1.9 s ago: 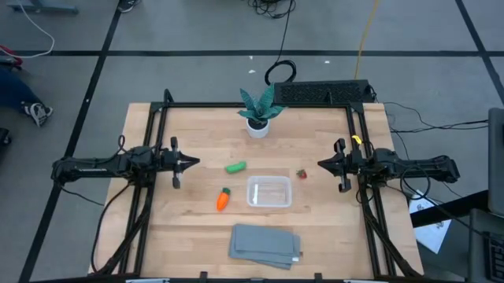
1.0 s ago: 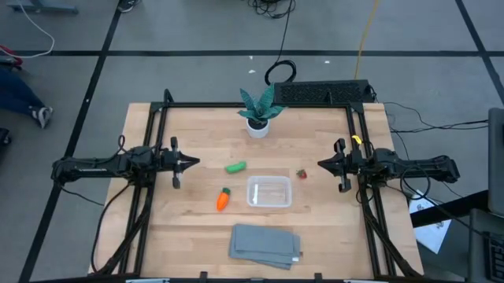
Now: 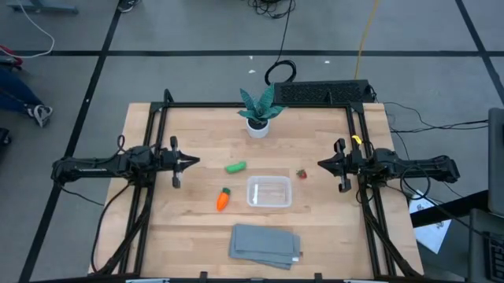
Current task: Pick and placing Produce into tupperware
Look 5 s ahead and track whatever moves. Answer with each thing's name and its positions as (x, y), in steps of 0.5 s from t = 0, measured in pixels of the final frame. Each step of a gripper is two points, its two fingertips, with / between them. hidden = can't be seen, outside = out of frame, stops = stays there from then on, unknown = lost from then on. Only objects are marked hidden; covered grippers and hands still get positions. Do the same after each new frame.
robot's left gripper: (200, 159)/(200, 160) (200, 158)/(200, 159) (199, 156)/(199, 158) (198, 150)/(198, 151) (200, 134)/(200, 135) (216, 130)/(217, 131) (232, 125)/(232, 126) (237, 129)/(238, 130) (236, 140)/(236, 141) (236, 152)/(236, 153) (236, 152)/(236, 153)

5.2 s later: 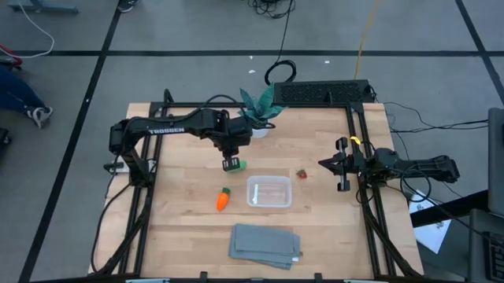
green toy cucumber: (235, 167) (235, 167) (235, 167) (235, 167) (235, 167) (236, 167) (237, 167) (240, 163) (243, 160) (247, 157) (252, 155)
robot's left gripper: (235, 150)/(236, 152) (230, 155)/(231, 168) (235, 154)/(238, 170) (237, 157)/(240, 173) (237, 162)/(238, 177) (237, 163)/(238, 175) (237, 167)/(237, 172) (240, 163)/(240, 169) (243, 157)/(243, 163) (249, 150)/(248, 156) (252, 149)/(251, 155)

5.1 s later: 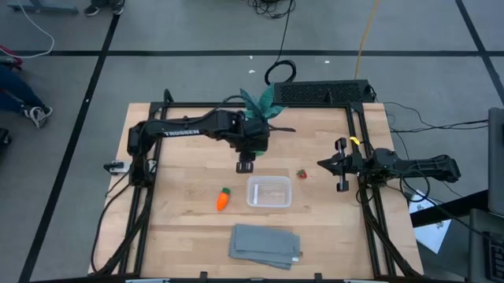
green toy cucumber: (254, 155) (265, 170) (271, 181) (271, 186) (270, 188) (269, 190) stops
robot's left gripper: (256, 151)/(255, 157) (271, 170)/(270, 177) (273, 179)/(272, 185) (273, 183)/(272, 189) (270, 187)/(269, 193) (273, 187)/(272, 193) (274, 191)/(272, 197) (270, 192)/(269, 198) (270, 190)/(269, 196) (270, 186)/(269, 195) (272, 185)/(271, 194)

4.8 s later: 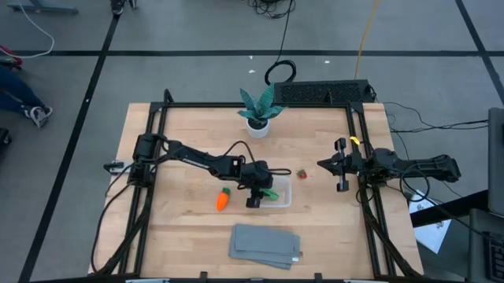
robot's left gripper: (271, 186)/(269, 195) (273, 181)/(270, 190) (254, 163)/(254, 163) (234, 144)/(234, 144) (214, 148)/(214, 148) (206, 155)/(206, 155) stops
robot's right gripper: (318, 162)/(318, 162) (318, 162)/(318, 162) (318, 162)/(318, 162) (318, 162)/(318, 162) (318, 163)/(318, 163) (317, 163)/(317, 163) (315, 163)/(315, 163) (315, 162)/(315, 162) (307, 157)/(307, 157) (304, 158)/(304, 158) (303, 159)/(303, 159)

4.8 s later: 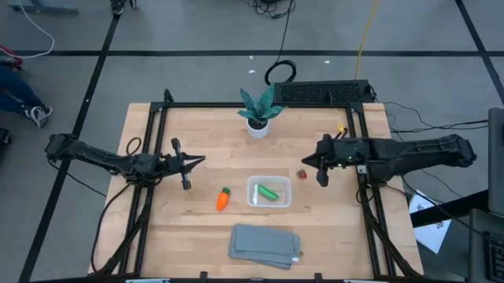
robot's right gripper: (303, 161)/(303, 161) (308, 158)/(308, 158) (307, 164)/(310, 158) (309, 174)/(313, 158) (304, 176)/(309, 161) (300, 178)/(305, 165) (299, 182)/(304, 169) (298, 182)/(303, 170) (300, 178)/(302, 171) (301, 179)/(303, 173) (300, 175)/(302, 169)

